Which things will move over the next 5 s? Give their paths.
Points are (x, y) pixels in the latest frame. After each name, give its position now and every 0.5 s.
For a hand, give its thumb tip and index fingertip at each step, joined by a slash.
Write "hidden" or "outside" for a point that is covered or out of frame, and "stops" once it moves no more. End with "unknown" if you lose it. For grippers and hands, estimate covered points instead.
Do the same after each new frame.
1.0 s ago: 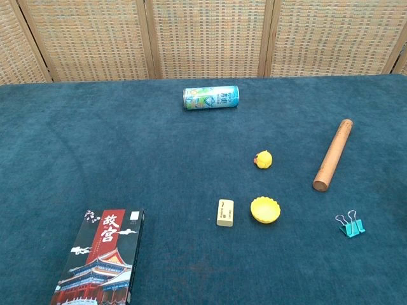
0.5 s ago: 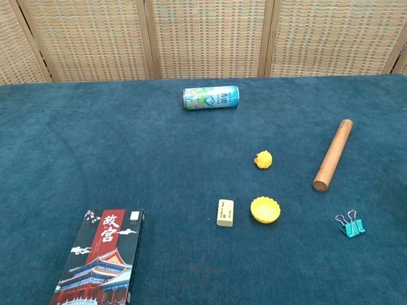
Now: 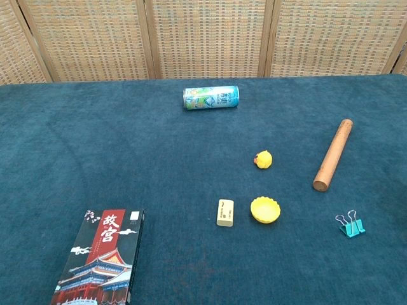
small yellow toy duck: (263, 159) (263, 159) (263, 159) (263, 159) (263, 159) (263, 159) (263, 161) (259, 158) (262, 178) (261, 197) (264, 201)
five-fingered robot hand: outside (315, 132)/(291, 89) (285, 148)/(265, 115) (259, 162)/(244, 137) (268, 165)/(255, 144) (269, 168)/(258, 148) (267, 168)/(259, 152) (264, 167)/(255, 149) (268, 188)/(257, 167) (268, 209)/(256, 187) (271, 212)/(258, 190)

